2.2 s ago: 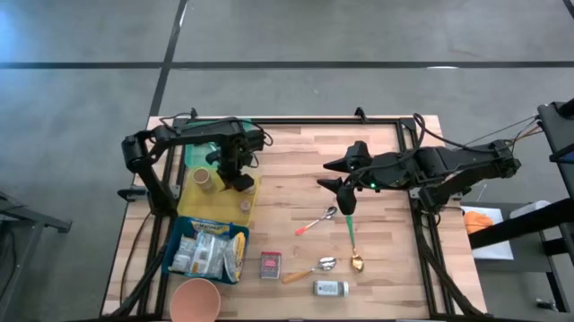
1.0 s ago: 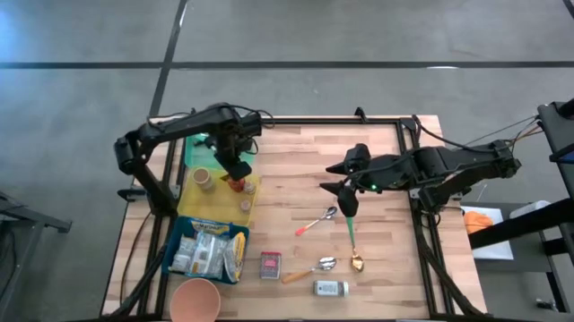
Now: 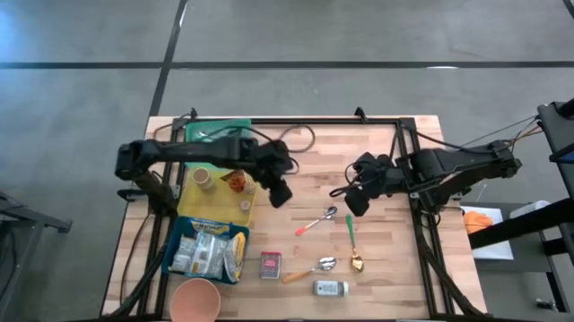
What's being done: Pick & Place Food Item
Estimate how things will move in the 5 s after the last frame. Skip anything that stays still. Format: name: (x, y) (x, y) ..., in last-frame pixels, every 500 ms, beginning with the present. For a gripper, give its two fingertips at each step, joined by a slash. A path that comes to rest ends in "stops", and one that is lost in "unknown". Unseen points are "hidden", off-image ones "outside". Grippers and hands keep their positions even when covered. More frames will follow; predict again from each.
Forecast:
robot's left gripper: (287, 191)/(288, 193) (295, 199)/(298, 206) (271, 185)/(276, 194) (262, 182)/(266, 191) (254, 187)/(259, 196) stops
robot's right gripper: (345, 191)/(354, 181) (349, 203)/(358, 191) (333, 233)/(333, 219) (323, 233)/(320, 220) (322, 220)/(320, 214) (322, 218)/(320, 213) (321, 221)/(319, 217) (320, 225)/(317, 217) (325, 224)/(320, 215) (323, 222)/(322, 219) (321, 219)/(321, 219)

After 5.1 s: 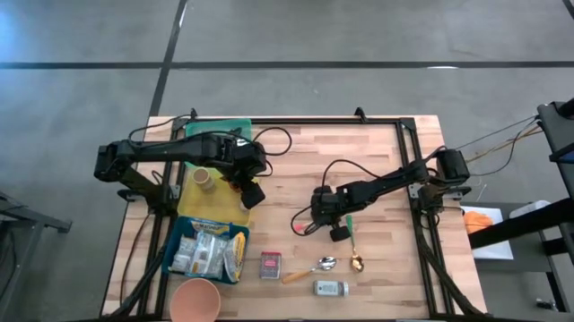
pink-handled spoon: (316, 219) (314, 209) (312, 187) (309, 180) (309, 180) (308, 178) (298, 171) (280, 159) (235, 133) (226, 142) (225, 147)
robot's left gripper: (253, 187)/(258, 196) (257, 187)/(264, 194) (284, 182)/(291, 185) (291, 174)/(298, 175) (291, 173)/(298, 174) (293, 173)/(295, 174) (294, 172)/(295, 172) (273, 152)/(273, 152) (224, 130)/(225, 130) (216, 144)/(216, 144) (216, 148)/(217, 147)
robot's right gripper: (321, 219)/(321, 218) (320, 212)/(320, 212) (315, 186)/(315, 186) (312, 182)/(312, 182) (311, 182)/(311, 182) (311, 182)/(311, 182) (309, 181)/(309, 181) (304, 184)/(308, 172) stops

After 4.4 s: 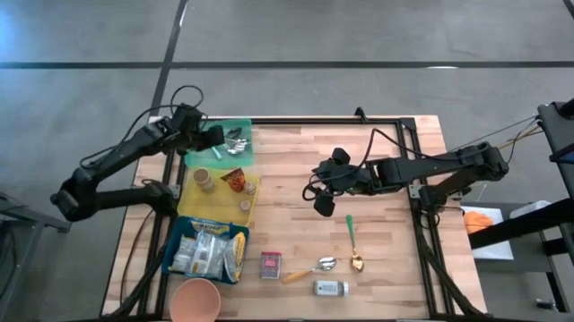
pink-handled spoon: (226, 141) (225, 146) (224, 150) (224, 150) (223, 151) (215, 149) (213, 148) (214, 150) (217, 152) stops
robot's left gripper: (216, 142)/(217, 142) (215, 147)/(216, 147) (217, 149)/(218, 149) (216, 150)/(216, 150) (216, 151)/(216, 151) (217, 155)/(217, 155) (211, 156)/(212, 156) (220, 154)/(220, 154) (222, 157)/(223, 157) (220, 158)/(220, 158) (217, 159)/(218, 159)

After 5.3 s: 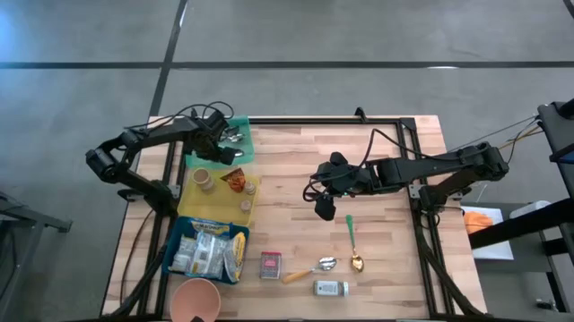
robot's left gripper: (214, 159)/(217, 160) (212, 154)/(223, 157) (219, 148)/(229, 152) (248, 157)/(255, 163) (254, 155)/(261, 162) (253, 158)/(259, 165) (253, 160)/(259, 166) (247, 165)/(253, 172) stops
robot's right gripper: (305, 193)/(310, 178) (305, 193)/(311, 179) (327, 205)/(338, 197) (348, 236)/(361, 230) (348, 271)/(348, 254) (337, 289)/(333, 272) (326, 303)/(322, 285) (326, 298)/(324, 281) (331, 295)/(331, 278) stops

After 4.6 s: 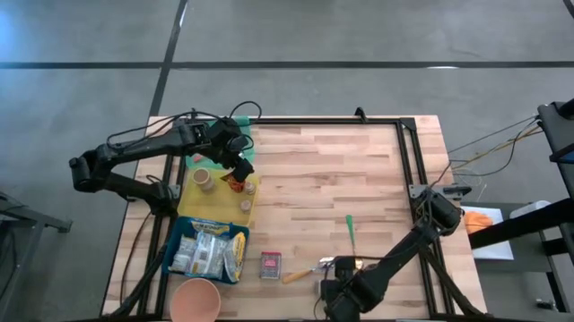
white-labelled spice jar: (331, 288) hidden hidden hidden hidden hidden (315, 207) (317, 180) (308, 163) (295, 149) (286, 141)
robot's left gripper: (247, 165)/(253, 172) (247, 166)/(253, 173) (247, 166)/(253, 173) (247, 166)/(253, 173) (247, 166)/(253, 173) (245, 167)/(252, 174) (261, 157)/(266, 163) (271, 169)/(271, 171) (274, 169)/(271, 169) (282, 163)/(277, 164) (282, 161)/(276, 164)
robot's right gripper: (338, 299)/(338, 281) (334, 295)/(333, 278) (325, 291)/(324, 274) (321, 285)/(320, 269) (320, 282)/(320, 270) (314, 281)/(315, 269) (305, 219)/(313, 210) (311, 171)/(321, 169) (306, 149)/(317, 147) (287, 135)/(296, 133) (279, 133)/(287, 130)

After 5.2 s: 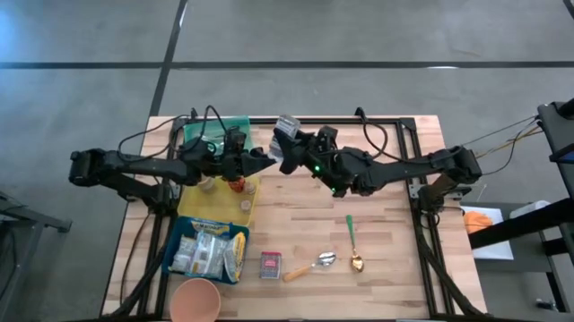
robot's left gripper: (281, 159)/(275, 162) (280, 160)/(273, 164) (280, 160)/(273, 164) (270, 144)/(263, 149) (271, 145)/(265, 149) (274, 148)/(265, 153) (281, 148)/(273, 157) (281, 148)/(274, 157) (281, 150)/(275, 157) stops
robot's right gripper: (275, 131)/(282, 128) (269, 136)/(275, 132) (271, 133)/(276, 129) (273, 130)/(277, 126) (275, 123)/(279, 119) (274, 121)/(278, 117) (273, 123)/(276, 118) (272, 125)/(274, 120) (272, 125)/(275, 120) (270, 127)/(273, 122) (269, 129)/(271, 124)

